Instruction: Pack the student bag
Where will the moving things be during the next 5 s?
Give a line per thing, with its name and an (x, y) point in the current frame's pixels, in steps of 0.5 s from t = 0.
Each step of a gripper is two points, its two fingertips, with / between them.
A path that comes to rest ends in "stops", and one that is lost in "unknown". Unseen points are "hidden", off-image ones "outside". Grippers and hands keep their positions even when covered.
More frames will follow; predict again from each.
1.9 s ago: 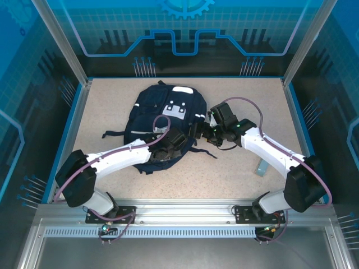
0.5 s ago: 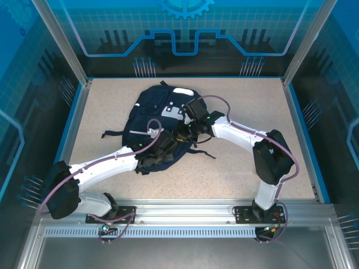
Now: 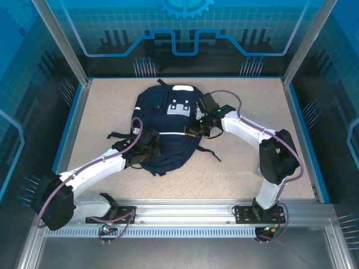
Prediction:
navy blue backpack: (168, 127) (176, 128) (177, 130) (175, 130) (175, 130) (175, 130) (176, 126) (179, 122) stops
robot's left gripper: (155, 150)/(155, 150) (184, 146)/(185, 146) (193, 149)/(193, 149) (192, 148)/(192, 148) (191, 149)/(191, 149) (164, 156)/(164, 156) (152, 146)/(152, 146) (151, 140)/(151, 140) (144, 134)/(153, 134) (135, 132)/(153, 129) (133, 135)/(152, 132)
robot's right gripper: (187, 133)/(189, 133) (201, 128)/(211, 133) (204, 134)/(210, 140) (202, 132)/(209, 139) (202, 137)/(205, 139) (204, 137)/(205, 137) (201, 135)/(202, 136) (202, 134)/(203, 134) (198, 130)/(207, 134) (237, 134)/(253, 142) (260, 150)/(276, 160)

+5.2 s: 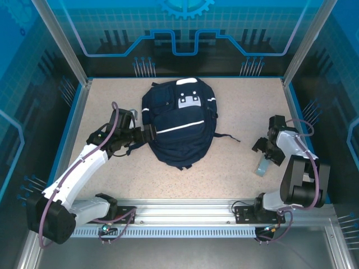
navy blue backpack: (179, 121) (179, 121) (179, 121) (179, 121) (179, 121) (179, 121) (180, 121) (181, 122) (185, 127) (187, 127) (188, 124)
light blue pencil case: (265, 163) (255, 160) (250, 159) (247, 154) (243, 151) (241, 151) (239, 151) (229, 145) (210, 139) (201, 131) (190, 123)
robot's left gripper: (134, 136)/(152, 132) (134, 136)/(153, 132) (134, 136)/(152, 133) (146, 135)/(164, 135) (174, 133)/(187, 143) (175, 130)/(184, 137) (176, 129)/(181, 133) (182, 120)/(183, 121) (191, 116)/(192, 116) (194, 116)/(194, 117) (193, 113)/(194, 113)
robot's right gripper: (258, 152)/(273, 161) (252, 155)/(259, 159) (248, 152)/(255, 155) (246, 148)/(252, 151) (241, 142)/(246, 145) (239, 143)/(245, 146) (238, 143)/(244, 146) (229, 136)/(234, 139) (210, 133)/(214, 136) (203, 124)/(207, 128) (191, 113)/(196, 119)

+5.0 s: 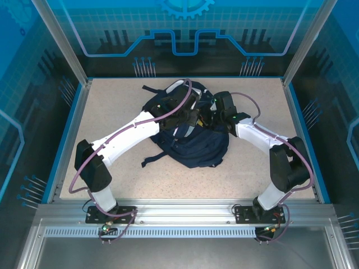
robot's left gripper: (193, 113)/(194, 113) (194, 114)/(194, 114) (192, 114)/(193, 114) (194, 114)/(194, 114) (171, 123)/(182, 118) (163, 143)/(172, 135) (166, 142)/(175, 134) (174, 139)/(176, 136) (176, 136)/(176, 135) stops
robot's right gripper: (191, 113)/(196, 119) (196, 120)/(202, 126) (191, 121)/(193, 122) (194, 121)/(198, 125) (210, 135)/(220, 141) (199, 139)/(213, 144) (196, 141)/(211, 146) (187, 148)/(202, 149) (181, 152)/(188, 153) (185, 149)/(189, 150) (191, 148)/(191, 148)

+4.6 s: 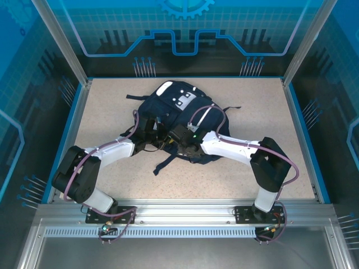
navy blue backpack: (183, 122) (182, 122) (181, 122) (176, 122) (173, 121) (173, 121) (173, 121) (171, 122) (170, 125) stops
robot's left gripper: (176, 136)/(176, 135) (175, 134)/(176, 134) (173, 135)/(173, 135) (154, 139)/(159, 129) (156, 140)/(159, 133) (159, 137)/(159, 137) (160, 138)/(160, 137) (151, 132)/(151, 131) (137, 138)/(141, 126) (146, 142)/(148, 135) (148, 140)/(148, 140)
robot's right gripper: (186, 150)/(188, 150) (194, 148)/(194, 148) (200, 147)/(200, 147) (176, 146)/(177, 146) (170, 145)/(170, 145) (172, 145)/(172, 145) (196, 133)/(196, 133) (187, 139)/(188, 139) (162, 148)/(162, 148) (162, 148)/(163, 147) (176, 146)/(177, 146)

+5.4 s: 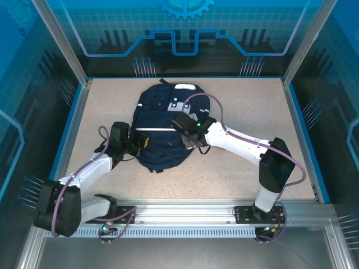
robot's left gripper: (147, 140)/(147, 139) (147, 138)/(147, 138) (148, 138)/(148, 137) (148, 137)/(148, 137) (148, 137)/(148, 136) (148, 138)/(148, 138) (145, 142)/(151, 132) (114, 126)/(130, 114) (100, 139)/(119, 131) (109, 132)/(128, 129) (112, 129)/(131, 127)
robot's right gripper: (195, 140)/(196, 139) (175, 147)/(185, 142) (171, 148)/(179, 145) (175, 146)/(175, 146) (186, 144)/(186, 143) (194, 132)/(195, 132) (192, 129)/(202, 127) (226, 111)/(248, 113) (248, 131)/(269, 135) (241, 127)/(261, 128) (235, 127)/(254, 126)

